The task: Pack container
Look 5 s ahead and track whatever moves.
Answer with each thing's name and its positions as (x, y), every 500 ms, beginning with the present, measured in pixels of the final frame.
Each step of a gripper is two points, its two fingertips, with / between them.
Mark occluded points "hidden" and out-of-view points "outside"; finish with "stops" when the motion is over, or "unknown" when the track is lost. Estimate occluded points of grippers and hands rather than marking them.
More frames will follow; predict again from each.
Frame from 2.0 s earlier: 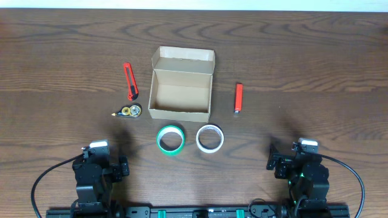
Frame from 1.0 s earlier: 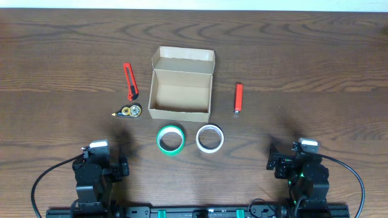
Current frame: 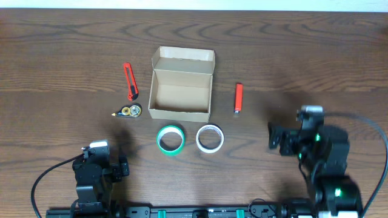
small red stapler: (238, 99) (238, 99) (238, 99) (238, 99) (237, 98) (233, 94) (230, 91) (208, 74) (189, 92) (189, 99) hidden
robot's right gripper: (270, 124)/(302, 124) (250, 93)/(280, 93) (235, 82)/(263, 86) (227, 92)/(251, 98) (228, 96)/(248, 101) (235, 99)/(238, 100) (229, 96)/(233, 96) (203, 72)/(206, 71) (183, 96)/(185, 93) (194, 99)/(196, 96) (198, 95)/(200, 92)

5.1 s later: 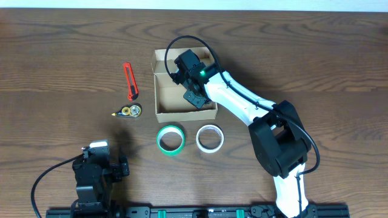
white tape roll: (210, 139) (210, 139) (210, 139) (210, 139) (210, 139) (210, 139) (210, 139) (215, 148) (214, 147) (205, 117) (199, 109)
robot's right gripper: (198, 95)/(200, 92) (197, 97)/(201, 91) (187, 100)/(193, 91) (198, 89)/(230, 73) (227, 134)/(259, 139) (220, 142)/(244, 154) (217, 144)/(239, 157) (225, 152)/(227, 154) (228, 156)/(228, 156) (221, 101)/(221, 101) (209, 79)/(209, 79)

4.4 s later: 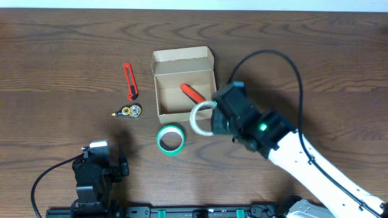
white tape roll: (206, 118) (200, 111) (194, 103) (192, 98) (194, 98) stops
robot's right gripper: (220, 115)/(220, 115) (210, 77)/(210, 77) (204, 85)/(204, 85) (200, 92)/(201, 91) (196, 93)/(204, 88) (185, 83)/(208, 70) (194, 87)/(227, 74) (226, 137)/(257, 123) (235, 149)/(265, 137) stops

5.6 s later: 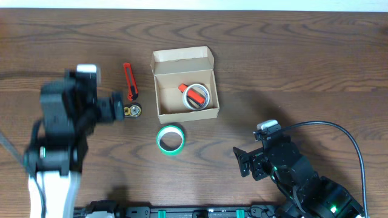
red utility knife: (130, 81) (130, 81) (130, 81) (130, 81) (130, 81) (130, 82) (130, 83) (129, 83) (128, 81) (127, 74) (134, 65)
robot's left gripper: (85, 92)/(120, 93) (102, 67)/(130, 63) (110, 73)/(136, 67) (113, 86)/(137, 79) (121, 86)/(145, 78) (123, 87)/(139, 82) (127, 88)/(133, 86) (128, 87)/(132, 86) (127, 85)/(131, 83) (125, 78)/(130, 77) (130, 66)/(135, 65)

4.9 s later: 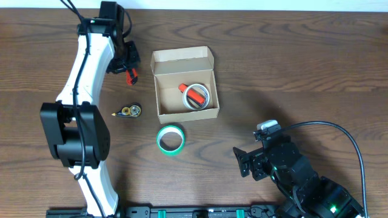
red utility knife: (129, 65) (150, 66) (177, 74) (180, 80) (184, 86) (186, 90) (186, 91) (184, 97) (183, 102) (181, 106) (179, 109)
robot's left gripper: (126, 68)/(131, 67) (149, 68)/(155, 67) (178, 76)/(183, 75) (179, 77)/(183, 73) (184, 85)/(187, 80) (191, 91)/(192, 86) (191, 92)/(192, 87) (190, 96)/(193, 87) (188, 100)/(194, 80) (161, 94)/(173, 64) (123, 108)/(127, 79)

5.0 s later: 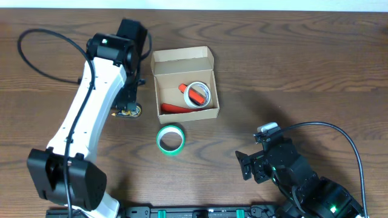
black and yellow correction tape: (128, 111) (128, 111) (128, 111) (128, 111) (128, 111) (128, 111) (128, 111) (129, 110) (126, 103) (123, 96) hidden
robot's left gripper: (123, 106)/(128, 77) (130, 126)/(129, 99) (136, 127)/(135, 103) (132, 126)/(132, 102) (130, 122)/(132, 99) (132, 122)/(134, 102) (133, 118)/(134, 106) (134, 118)/(135, 106) (132, 111)/(133, 99) (127, 101)/(128, 87) (144, 97)/(146, 82)

